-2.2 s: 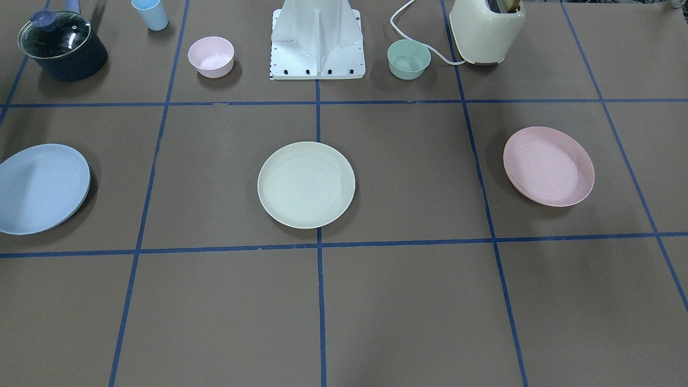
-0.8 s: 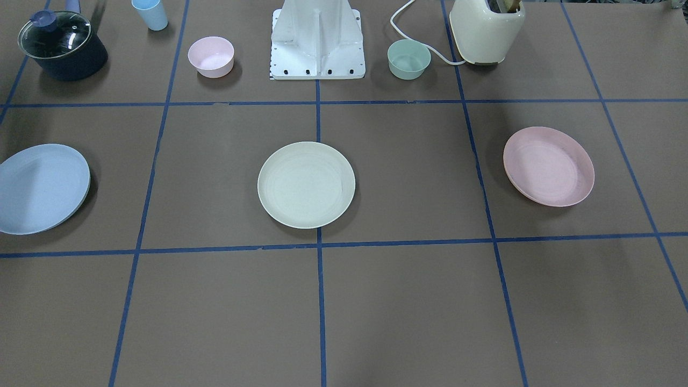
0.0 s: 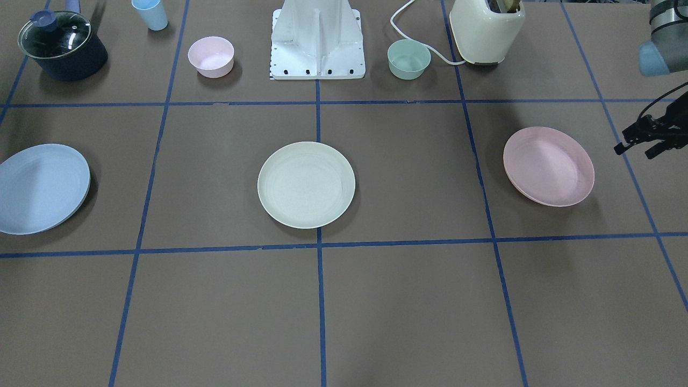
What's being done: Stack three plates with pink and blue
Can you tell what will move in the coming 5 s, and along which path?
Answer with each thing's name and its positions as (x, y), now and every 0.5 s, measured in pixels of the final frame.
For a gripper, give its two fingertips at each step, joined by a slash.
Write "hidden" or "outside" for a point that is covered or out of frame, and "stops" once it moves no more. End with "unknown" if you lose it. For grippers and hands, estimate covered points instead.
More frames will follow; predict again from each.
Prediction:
pink plate: (548, 166) (547, 166) (546, 166) (543, 162) (525, 161) (491, 166) (454, 170) (405, 172) (356, 173) (318, 175) (313, 179)
robot's left gripper: (648, 157)/(619, 152) (615, 163)/(587, 160) (591, 164)/(570, 161) (579, 163)/(577, 163) (580, 155)/(578, 155) (569, 157)/(567, 157) (486, 156)/(485, 156) (393, 141)/(391, 141) (369, 156)/(368, 156) (366, 165)/(364, 165) (361, 167)/(360, 168)
robot's right gripper: outside outside outside outside outside outside outside outside outside outside (3, 187)/outside

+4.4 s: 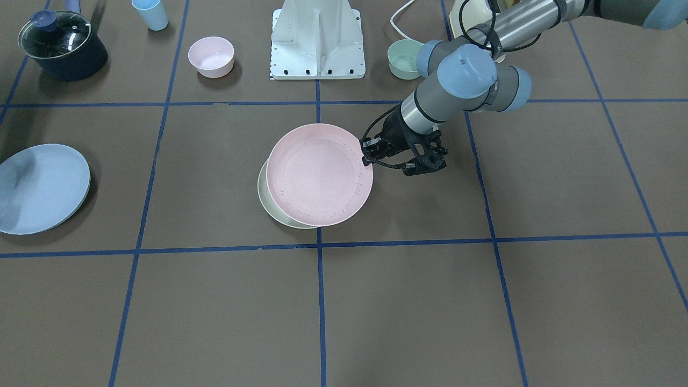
pink plate: (319, 174) (314, 178) (310, 182) stops
blue plate: (40, 188) (41, 187) (42, 186) (48, 185) (74, 185) (120, 188) (171, 189) (239, 184) (302, 180) stops
robot's left gripper: (367, 162)/(365, 162) (362, 168)/(361, 168) (358, 169)/(357, 169) (356, 165)/(343, 165) (379, 155)/(349, 153) (427, 169)/(396, 167) (505, 177)/(471, 170) (549, 180)/(513, 171) (552, 181)/(515, 172) (552, 181)/(515, 172) (566, 181)/(529, 172)
robot's right gripper: outside (2, 187)/outside (1, 188)/outside outside (9, 186)/(7, 187) (38, 189)/(36, 190) (133, 191)/(131, 192) (226, 181)/(224, 181) (257, 174)/(255, 174) (262, 173)/(256, 173) (245, 180)/(215, 180)

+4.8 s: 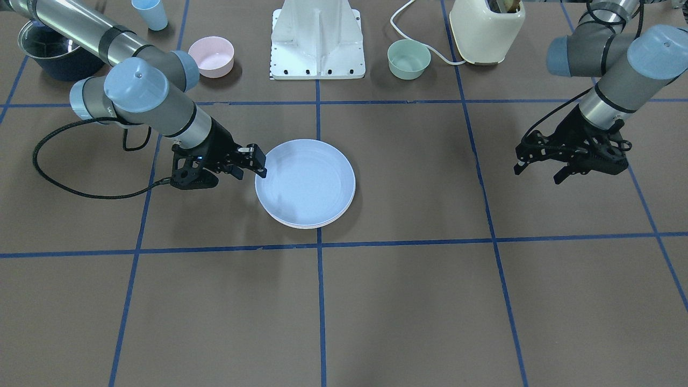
robot's left gripper: (554, 181)/(517, 172) (607, 182)/(567, 172) outside/(653, 164) outside outside outside outside outside outside stops
robot's right gripper: (263, 174)/(244, 175) (197, 195)/(161, 193) (55, 214)/(10, 221) outside outside outside outside outside outside outside outside

